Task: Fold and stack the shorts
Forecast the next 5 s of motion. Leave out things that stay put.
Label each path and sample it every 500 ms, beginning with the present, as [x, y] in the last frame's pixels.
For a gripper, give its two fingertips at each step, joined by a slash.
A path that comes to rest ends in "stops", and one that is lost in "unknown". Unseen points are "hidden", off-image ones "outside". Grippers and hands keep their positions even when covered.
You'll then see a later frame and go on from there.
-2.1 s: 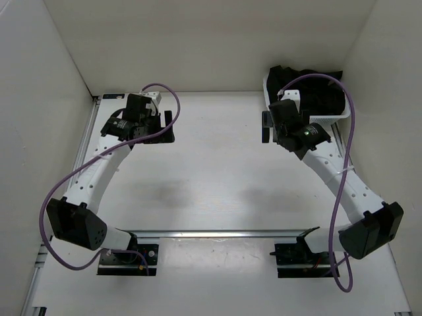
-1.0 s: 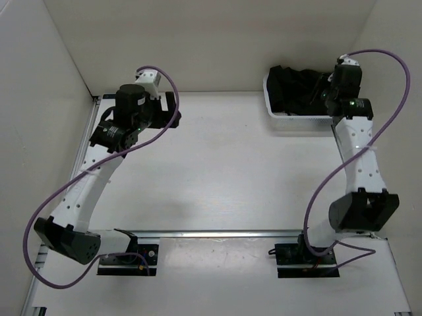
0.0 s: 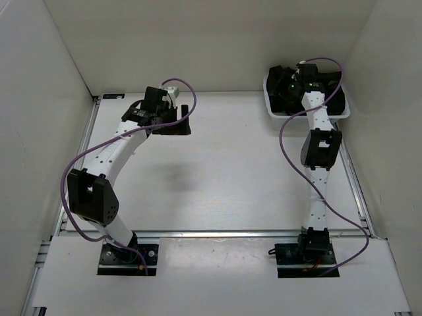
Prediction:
black shorts: [306, 92] [307, 89] [237, 73] [190, 178] [187, 183] [187, 182] [188, 176] [198, 153] stops
robot's left gripper: [170, 131]/[190, 132] [171, 131]/[191, 131] [156, 127]/[177, 123] [114, 121]/[134, 109] [148, 176]/[167, 166] [158, 178]/[175, 168] [170, 154]/[186, 145] [169, 124]/[186, 118] [133, 151]/[152, 143] [152, 210]/[167, 196] [158, 200]/[160, 198]
robot's right gripper: [270, 94]/[280, 100] [285, 81]/[285, 81] [254, 21]/[254, 21] [244, 104]/[258, 107] [244, 158]/[262, 160] [240, 189]/[257, 194] [241, 183]/[241, 183] [247, 154]/[265, 161] [262, 170]/[273, 174] [256, 180]/[273, 186] [248, 177]/[258, 182]

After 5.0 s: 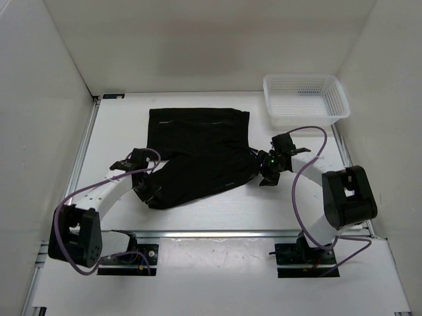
black shorts: [198, 153] [198, 143] [201, 140] [210, 152] [209, 155] [209, 155] [208, 155] [210, 156] stops
robot's left gripper: [157, 202]/[161, 199] [156, 169]/[156, 169] [150, 157]/[150, 157] [149, 167]/[163, 159] [163, 208]/[177, 200] [178, 220]/[187, 216] [185, 189]/[185, 189] [180, 173]/[180, 173] [181, 203]/[192, 199] [174, 222]/[188, 215] [183, 210]/[183, 210]
robot's right gripper: [248, 177]/[259, 183] [252, 154]/[252, 154] [257, 147]/[257, 147] [253, 153]/[268, 158] [265, 170]/[277, 175] [255, 164]/[268, 170] [249, 148]/[263, 154] [261, 153]/[261, 153] [276, 179]/[283, 183] [268, 173]/[281, 180] [262, 180]/[272, 184]

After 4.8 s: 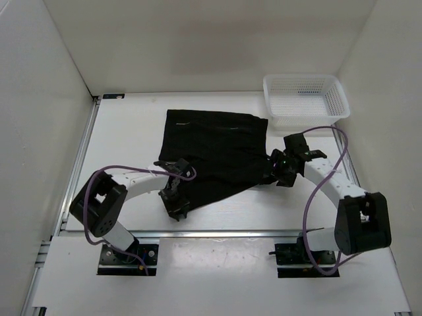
black shorts: [213, 157] [212, 153] [216, 147] [220, 144] [222, 143] [220, 141] [219, 151] [219, 158] stops
robot's left gripper: [179, 219]/[185, 216] [175, 194]/[175, 194] [151, 132]/[151, 132] [209, 191]/[228, 192] [214, 188]/[233, 189] [194, 177]/[194, 177] [158, 159]/[179, 156] [158, 180]/[163, 178] [159, 201]/[175, 192] [169, 189]/[169, 189] [170, 185]/[170, 185]
robot's right gripper: [263, 176]/[277, 183] [266, 175]/[266, 175] [267, 126]/[267, 126] [270, 142]/[270, 142] [277, 141]/[277, 141] [275, 147]/[275, 147] [272, 173]/[282, 180] [282, 181]/[282, 181] [271, 184]/[281, 191] [265, 184]/[278, 193] [265, 190]/[277, 199]

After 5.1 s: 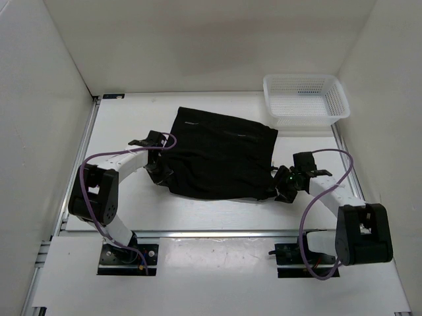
black shorts: [220, 157] [214, 142] [233, 112] [208, 144] [203, 166] [199, 157] [193, 155] [193, 155] [193, 155] [191, 131] [205, 154]
robot's left gripper: [170, 185]/[170, 185] [168, 170]/[168, 170] [139, 84]/[139, 84] [75, 91]/[75, 91] [122, 102]/[122, 102] [147, 114]/[147, 114] [130, 108]/[146, 95] [157, 186]/[175, 176] [177, 208]/[184, 205] [161, 138]/[161, 138] [149, 203]/[169, 191]
robot's right gripper: [265, 190]/[275, 198] [273, 170]/[273, 170] [290, 103]/[290, 103] [309, 112]/[309, 112] [272, 125]/[272, 125] [238, 118]/[250, 123] [251, 129]/[261, 132] [248, 159]/[261, 165] [248, 161]/[251, 162] [247, 125]/[247, 125] [259, 171]/[272, 177]

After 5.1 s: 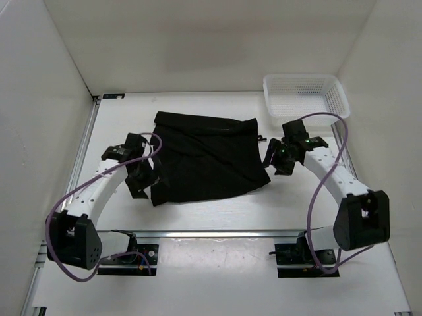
robot's left gripper: [149, 196]/[168, 185] [161, 166]/[161, 166] [161, 166]/[162, 166] [159, 165]/[160, 165] [160, 166]/[160, 166] [162, 167]/[163, 167] [162, 169]/[163, 168] stops
robot's right gripper: [262, 167]/[274, 172] [251, 135]/[251, 135] [228, 128]/[241, 132] [233, 119]/[233, 119] [229, 128]/[243, 130] [235, 126]/[247, 127] [231, 127]/[243, 132] [232, 127]/[239, 130] [234, 126]/[241, 130] [236, 133]/[243, 137] [234, 125]/[240, 129]

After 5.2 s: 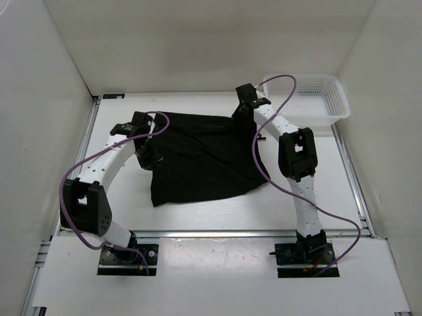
black shorts: [207, 159] [206, 157] [206, 153] stops
robot's left gripper: [160, 170]/[160, 170] [160, 170]/[160, 170] [160, 150]/[160, 150] [152, 119]/[165, 111] [162, 121]/[167, 117] [166, 112]/[166, 112] [165, 102]/[171, 93] [136, 101]/[147, 86] [148, 182]/[163, 169] [152, 216]/[168, 202] [163, 203]/[166, 201]
robot's right gripper: [236, 122]/[236, 122] [236, 116]/[236, 116] [229, 103]/[236, 108] [240, 121]/[250, 124] [268, 151]/[285, 158] [264, 164]/[274, 170] [266, 172]/[266, 172] [263, 166]/[274, 172] [266, 165]/[279, 171] [265, 169]/[277, 175] [262, 172]/[273, 178]

